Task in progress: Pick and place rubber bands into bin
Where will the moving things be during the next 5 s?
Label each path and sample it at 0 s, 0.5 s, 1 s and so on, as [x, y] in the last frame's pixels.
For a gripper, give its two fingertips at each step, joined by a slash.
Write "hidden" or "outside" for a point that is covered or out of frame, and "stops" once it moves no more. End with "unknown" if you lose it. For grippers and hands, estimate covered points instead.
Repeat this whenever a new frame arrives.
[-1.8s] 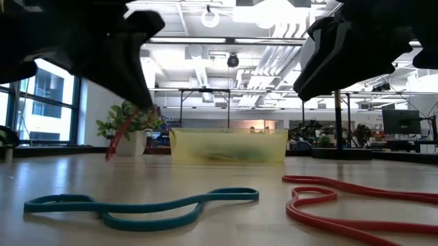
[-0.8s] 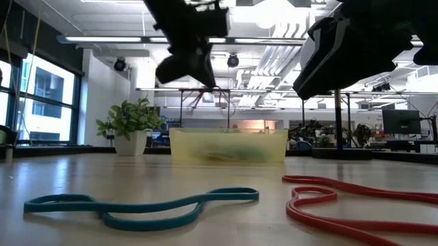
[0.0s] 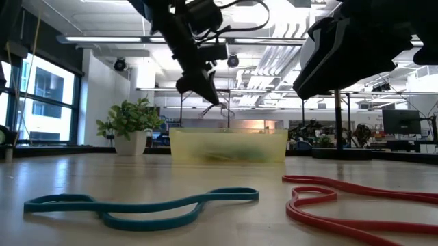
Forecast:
robot's left gripper: [217, 96]/[217, 96] [218, 97]/[216, 100] [196, 98]/[185, 98] [122, 45]/[92, 45] outside outside outside outside outside outside [42, 146]/[42, 146]
robot's right gripper: [299, 95]/[293, 92] [302, 97]/[296, 94] [367, 100]/[350, 110] [420, 77]/[388, 99] [424, 80]/[381, 99] [411, 88]/[373, 103] [407, 95]/[371, 107] [406, 95]/[370, 107] [396, 93]/[364, 105] [395, 93]/[363, 105] [391, 93]/[360, 104]

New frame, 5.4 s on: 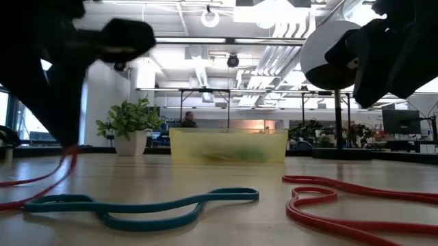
red rubber band: [34, 183] [49, 156] [94, 123] [147, 60] [209, 72] [241, 81] [230, 98] [229, 124] [229, 128] hidden hidden
robot's left gripper: [66, 121]/[66, 121] [85, 73]/[85, 73] [113, 14]/[113, 14] outside [206, 7]/[206, 7] [229, 34]/[229, 34] [224, 57]/[224, 57] [227, 96]/[227, 96] [227, 103]/[227, 103] [230, 103]/[229, 105] [233, 98]/[229, 105]
robot's right gripper: [391, 93]/[360, 104] [382, 91]/[354, 102] [378, 92]/[351, 102] [367, 92]/[343, 100] [346, 92]/[327, 97] [333, 91]/[317, 94] [315, 89]/[304, 89] [308, 84]/[298, 84] [306, 84]/[297, 84] [301, 78]/[293, 79] [300, 76]/[292, 77]

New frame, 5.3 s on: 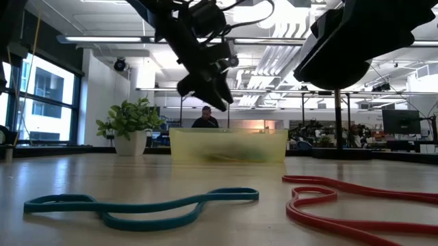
red rubber band: [364, 189] [364, 189] [364, 189] [364, 189] [363, 189] [360, 189] [359, 189] [359, 189] [357, 187] [353, 186] [350, 189]
robot's left gripper: [232, 95]/[225, 102] [231, 79]/[214, 86] [188, 34]/[148, 47] [160, 20]/[114, 31] [152, 35]/[105, 52] [137, 66]/[93, 85] stops
robot's right gripper: [300, 76]/[293, 78] [341, 113]/[330, 113] [416, 114]/[386, 118] [420, 197]/[389, 190] [365, 190]/[355, 194] [330, 218]/[327, 219] [336, 218]/[335, 215] [340, 219]/[339, 217] [336, 216]/[336, 216] [309, 145]/[309, 145] [324, 156]/[322, 155]

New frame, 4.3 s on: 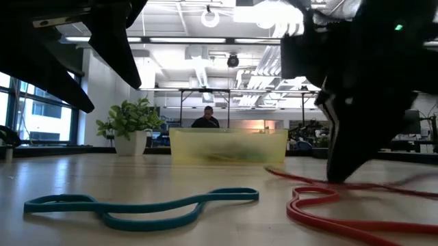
red rubber band: [355, 184] [350, 189] [350, 189] [350, 189] [350, 189] [349, 188] [342, 184] [313, 165] [289, 147] [284, 167] [281, 178]
robot's right gripper: [326, 185]/[326, 185] [301, 128]/[301, 128] [319, 158]/[313, 158] [310, 185]/[313, 181] [307, 209]/[312, 206] [318, 213]/[320, 211] [316, 209]/[316, 209] [287, 142]/[287, 142] [266, 95]/[266, 95] [275, 116]/[275, 116] [293, 163]/[277, 156]

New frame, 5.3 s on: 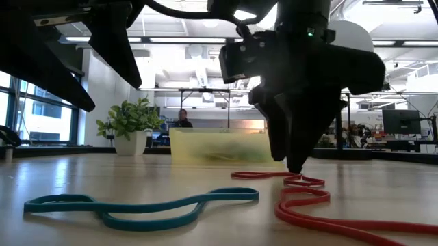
red rubber band: [281, 178] [281, 178] [282, 178] [282, 178] [284, 175] [282, 165] [273, 145] [264, 127] [254, 117] [244, 108] [233, 109]
robot's right gripper: [293, 170]/[278, 163] [275, 166]/[266, 164] [289, 184]/[279, 179] [283, 186]/[279, 184] [282, 182]/[282, 182] [280, 158]/[280, 158] [276, 133]/[276, 133] [264, 100]/[264, 100] [253, 75]/[253, 75] [247, 82]/[247, 82] [236, 94]/[236, 94]

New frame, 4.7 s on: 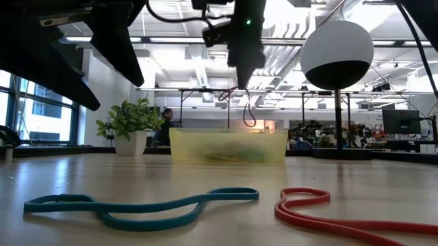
red rubber band: [240, 104] [229, 113] hidden hidden hidden hidden hidden hidden hidden hidden hidden
robot's left gripper: [139, 65]/[98, 83] [140, 64]/[100, 82] [140, 64]/[100, 82] [141, 62]/[101, 80] [131, 41]/[55, 43] [156, 75]/[71, 64] [154, 91]/[72, 83] [143, 115]/[72, 116] [141, 160]/[46, 172] [131, 181]/[62, 194] [127, 194]/[84, 206]
robot's right gripper: [244, 87]/[244, 87] [232, 98]/[232, 98] [234, 119]/[234, 119] [231, 118]/[234, 116] [230, 50]/[229, 51] outside outside outside outside stops

